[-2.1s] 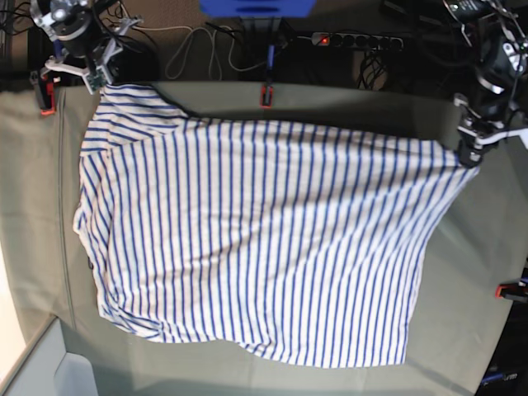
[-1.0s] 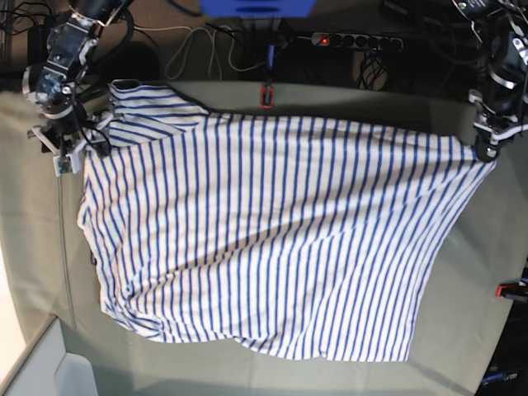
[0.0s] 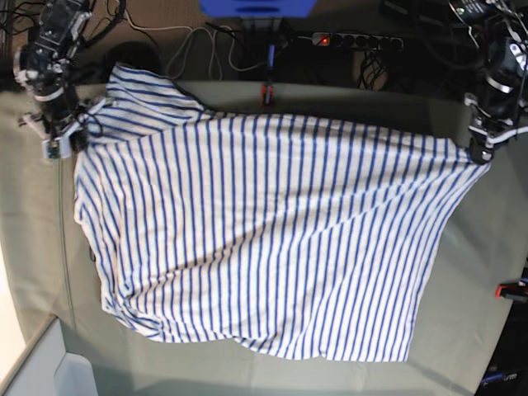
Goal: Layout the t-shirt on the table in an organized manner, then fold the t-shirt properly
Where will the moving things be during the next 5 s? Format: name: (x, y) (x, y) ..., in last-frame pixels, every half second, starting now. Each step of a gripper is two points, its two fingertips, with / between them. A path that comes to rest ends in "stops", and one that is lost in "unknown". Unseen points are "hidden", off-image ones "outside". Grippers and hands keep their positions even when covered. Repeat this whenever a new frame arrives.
blue and white striped t-shirt: (262, 224) (252, 253) (257, 299) (248, 363) (182, 389) (214, 323) (227, 273) (230, 247) (233, 229) (233, 247) (230, 267)
robot's left gripper: (479, 158)/(479, 159) (479, 196)/(478, 198) (449, 361)/(448, 362) outside outside (415, 341)/(413, 342) (444, 222)/(443, 223) (467, 183)/(465, 184) (462, 153)/(461, 154) (459, 195)/(458, 195) (434, 263)/(432, 264)
robot's right gripper: (80, 147)/(77, 148) (37, 187)/(34, 187) (51, 311)/(47, 311) outside outside (47, 301)/(44, 302) (45, 201)/(42, 201) (22, 166)/(19, 166) (33, 156)/(30, 157) (51, 196)/(48, 197) (49, 253)/(46, 253)

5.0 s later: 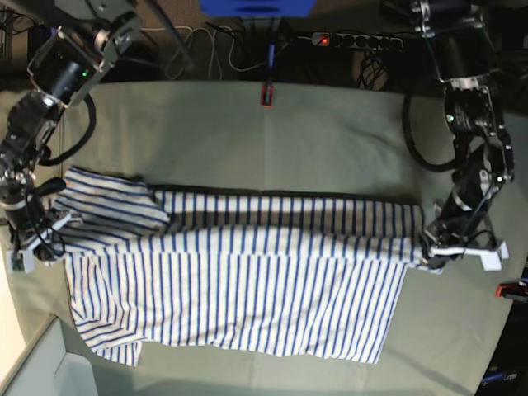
blue and white striped t-shirt: (230, 267) (230, 275) (230, 275) (230, 275) (230, 275) (230, 275) (229, 274) (231, 254) (235, 219) (238, 194) (240, 184)
robot's left gripper: (434, 263)/(432, 264) (424, 273)/(424, 274) (424, 280)/(423, 281) (436, 248)/(412, 278) (421, 221)/(403, 246) (411, 231)/(410, 233) (414, 229)/(413, 231) (422, 217)/(421, 219) (449, 167)/(448, 169) (457, 131)/(456, 133) (452, 130)/(451, 133)
robot's right gripper: (49, 253)/(46, 253) (75, 265)/(72, 265) (82, 280)/(78, 280) (75, 263)/(52, 264) (67, 241)/(44, 241) (68, 226)/(47, 226) (62, 213)/(60, 213) (42, 190)/(40, 191) (34, 158)/(32, 158) (47, 120)/(45, 121) (64, 126)/(45, 129)

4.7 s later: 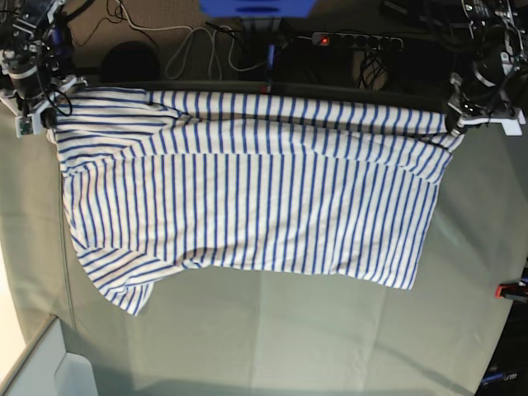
robot's left gripper: (456, 129)/(455, 130) (449, 127)/(443, 138) (454, 135)/(449, 147) (454, 135)/(449, 147) (454, 135)/(449, 147) (454, 133)/(449, 145) (447, 130)/(441, 142) (471, 133)/(456, 168) (422, 144)/(401, 176) (433, 176)/(419, 213) (441, 175)/(429, 211)
robot's right gripper: (53, 124)/(51, 124) (47, 136)/(24, 139) (74, 106)/(50, 108) (78, 94)/(69, 94) (53, 114)/(50, 114) (54, 189)/(52, 189) (84, 218)/(68, 220) (87, 193)/(59, 198) (131, 156)/(102, 164) (128, 157)/(99, 165) (130, 150)/(102, 158)

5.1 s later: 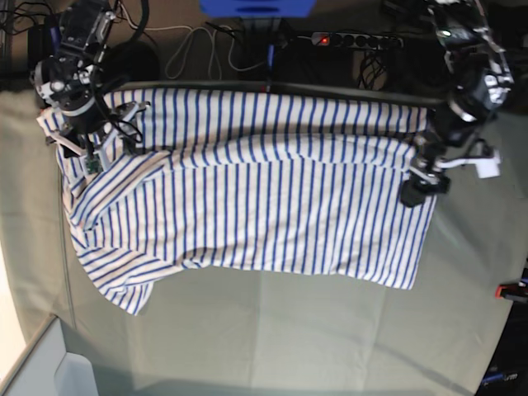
robot's left gripper: (414, 166)/(401, 202) (359, 149)/(340, 184) (353, 130)/(335, 165) (366, 191)/(351, 229) (407, 187)/(397, 226) (411, 142)/(405, 182) (442, 210)/(442, 251) (412, 171)/(404, 210) (352, 177)/(341, 216) (364, 240)/(353, 280) (425, 247)/(412, 285)
robot's right gripper: (133, 151)/(104, 160) (140, 153)/(111, 162) (140, 153)/(112, 162) (140, 154)/(111, 163) (141, 154)/(112, 164) (147, 155)/(119, 165) (145, 152)/(117, 162) (146, 155)/(118, 165) (147, 155)/(119, 165) (147, 152)/(119, 163) (142, 199)/(113, 211)

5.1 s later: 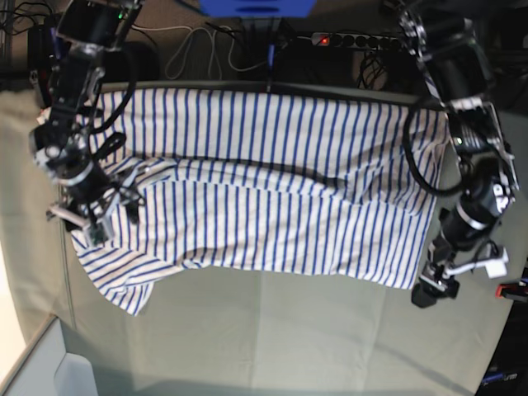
blue and white striped t-shirt: (240, 184) (240, 184) (240, 184) (240, 184) (240, 184) (240, 184) (240, 184) (240, 183) (239, 179) (239, 166) (238, 149)
robot's left gripper: (434, 261)/(419, 299) (439, 295)/(405, 324) (425, 278)/(383, 289) (414, 263)/(377, 267) (402, 263)/(393, 263) (400, 263)/(397, 263) (401, 270)/(399, 271) (406, 266)/(403, 267) (418, 257)/(415, 257) (431, 234)/(428, 235) (430, 188)/(427, 188)
robot's right gripper: (133, 220)/(105, 231) (107, 270)/(83, 276) (92, 271)/(68, 271) (81, 264)/(57, 263) (85, 255)/(60, 254) (93, 247)/(70, 245) (83, 251)/(82, 251) (58, 241)/(56, 240) (61, 239)/(60, 239) (50, 191)/(48, 191) (57, 145)/(55, 145)

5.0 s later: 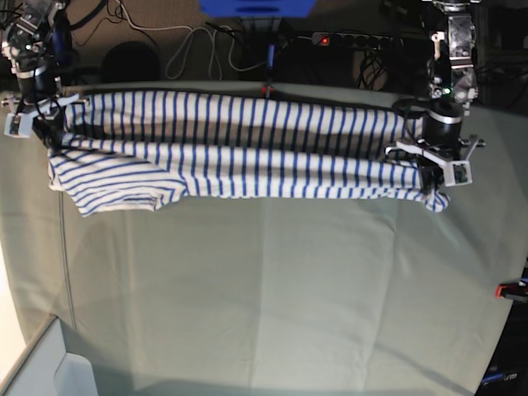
robot's left gripper: (430, 188)/(427, 188) (427, 170)/(425, 171) (430, 164)/(416, 165) (435, 164)/(413, 166) (435, 163)/(413, 165) (435, 163)/(413, 166) (435, 163)/(413, 165) (435, 162)/(413, 165) (440, 161)/(411, 164) (453, 165)/(423, 168) (459, 150)/(414, 155)
robot's right gripper: (57, 145)/(55, 145) (64, 127)/(63, 127) (83, 133)/(79, 133) (49, 167)/(28, 168) (92, 206)/(72, 212) (92, 180)/(77, 186) (54, 216)/(53, 216) (64, 144)/(63, 144) (49, 153)/(48, 153) (64, 156)/(56, 154) (57, 164)/(42, 161)

